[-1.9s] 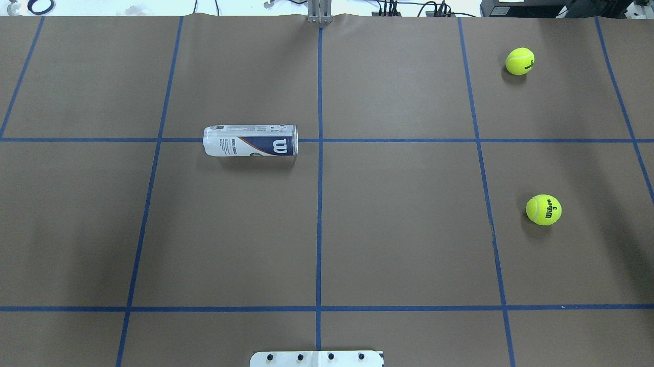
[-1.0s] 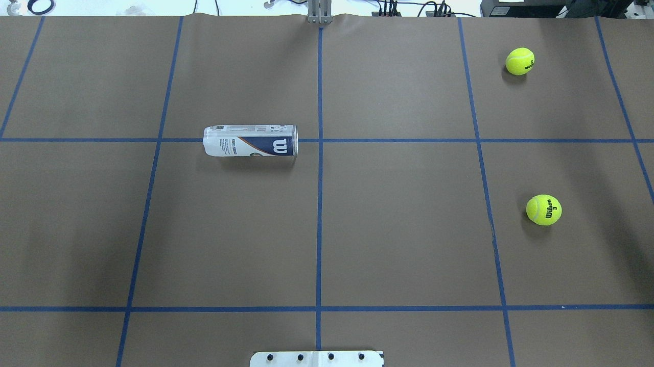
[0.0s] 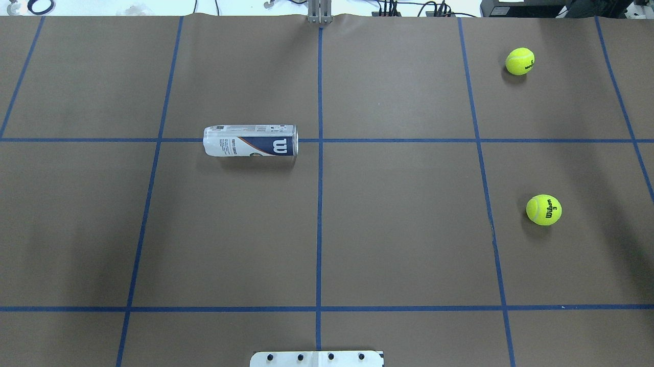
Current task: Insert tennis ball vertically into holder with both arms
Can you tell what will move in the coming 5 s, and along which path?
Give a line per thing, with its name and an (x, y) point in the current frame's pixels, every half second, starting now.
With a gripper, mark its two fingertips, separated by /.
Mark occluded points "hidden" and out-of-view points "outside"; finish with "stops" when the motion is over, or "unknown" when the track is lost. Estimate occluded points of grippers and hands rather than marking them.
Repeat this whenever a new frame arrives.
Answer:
robot's left gripper: outside outside outside/(26, 121) (131, 99)/(147, 128) (244, 109)/(256, 143) (291, 106)/(297, 141) (298, 115)/(298, 151) (296, 116)/(294, 152) (289, 116)/(287, 151) (293, 127)/(291, 161) (292, 126)/(291, 160)

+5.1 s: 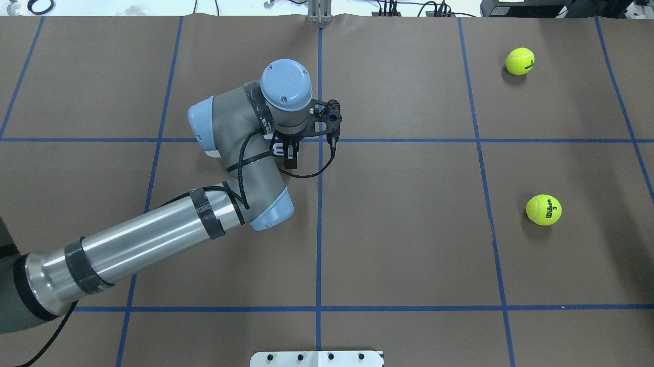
white and blue tennis ball can: (250, 141) (250, 141) (252, 140) (273, 127) (295, 114) (316, 102) (329, 110) (330, 122) (326, 130) (323, 134) (323, 136)
robot's left gripper: (292, 125)/(290, 159) (293, 125)/(292, 158) (292, 126)/(292, 158) (298, 123)/(297, 151) (318, 80)/(322, 112) (335, 62)/(352, 92) (337, 70)/(358, 99) (327, 84)/(348, 113) (325, 90)/(346, 119) (322, 95)/(342, 124) (322, 98)/(342, 126)
robot's right gripper: outside outside outside outside outside (632, 141)/outside (586, 150)/(621, 145) (560, 167)/(595, 163) (538, 186)/(574, 180) (531, 202)/(567, 195) (530, 209)/(566, 201)

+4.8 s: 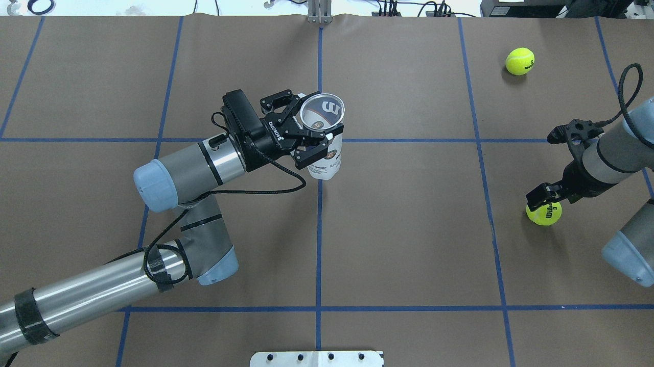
white and blue tennis ball can: (323, 136) (323, 137) (323, 138) (324, 139) (326, 150) (326, 157) (326, 162) stops
yellow tennis ball: (544, 210) (544, 210) (544, 210) (544, 210) (525, 198) (484, 168) (440, 135) (389, 119) (347, 119) (327, 127) (325, 135)
robot's left gripper: (322, 97)/(342, 126) (322, 98)/(342, 127) (322, 99)/(342, 127) (323, 100)/(343, 128) (324, 111)/(343, 139) (323, 127)/(344, 154) stops
robot's right gripper: (531, 207)/(567, 199) (527, 212)/(563, 204) (525, 216)/(561, 207) (526, 217)/(559, 208) (515, 207)/(541, 202) (465, 171)/(492, 172) (420, 136)/(451, 140) (374, 116)/(408, 124) (318, 116)/(353, 126) (308, 126)/(342, 135) (307, 136)/(341, 144)

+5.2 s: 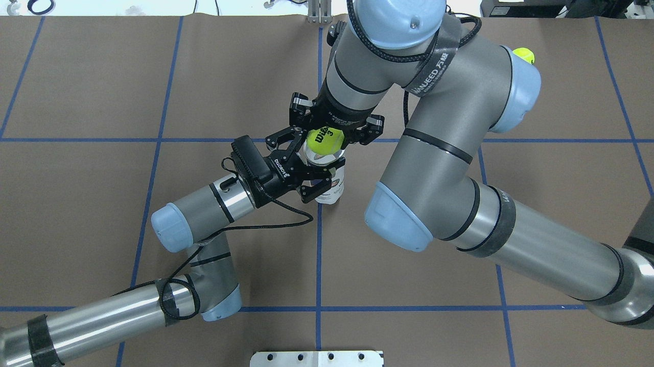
robot's right gripper: (306, 136)/(340, 145) (306, 138)/(340, 146) (303, 139)/(343, 148) (301, 139)/(348, 149) (303, 138)/(350, 149) (324, 119)/(371, 132) (351, 112)/(397, 124) (446, 70)/(487, 76) (498, 45)/(534, 49) (510, 38)/(545, 42) (504, 52)/(538, 56)

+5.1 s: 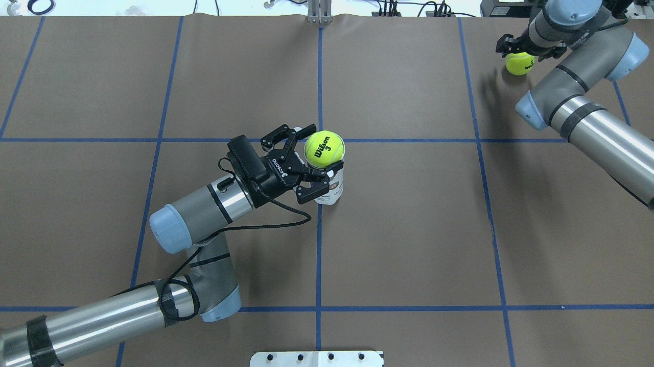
yellow tennis ball: (520, 61) (520, 59) (519, 57) (488, 73) (450, 92) (411, 112) (374, 122) (337, 130) (328, 140) (327, 144) (328, 149)
robot's right gripper: (505, 54)/(538, 57) (504, 60)/(534, 62) (507, 59)/(531, 61) (486, 40)/(512, 45) (439, 72)/(470, 84) (368, 120)/(401, 134) (335, 134)/(370, 147) (314, 127)/(348, 139) (309, 138)/(343, 149) stops

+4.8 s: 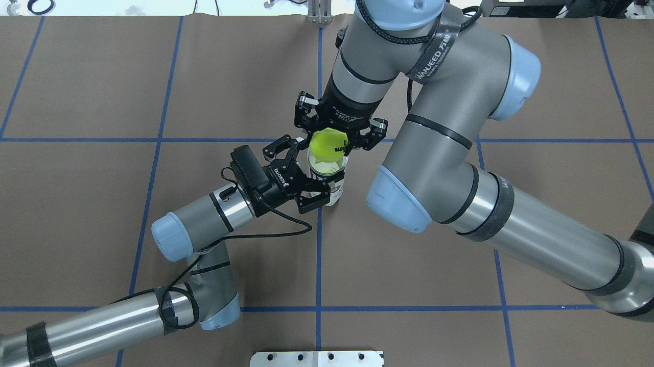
yellow tennis ball: (328, 145) (327, 157) (327, 166) stops
robot's left gripper: (319, 139)/(343, 172) (319, 139)/(343, 172) (318, 139)/(343, 173) (318, 139)/(342, 173) (270, 140)/(293, 176) (192, 114)/(217, 143) (147, 65)/(179, 81) (110, 25)/(148, 38) (48, 45)/(87, 38) outside/(5, 65) outside
robot's right gripper: (311, 141)/(344, 152) (310, 141)/(345, 152) (304, 139)/(350, 153) (307, 129)/(354, 145) (349, 106)/(394, 123) (441, 90)/(485, 101) (526, 82)/(571, 84) (569, 82)/(612, 82) (616, 90)/outside outside outside

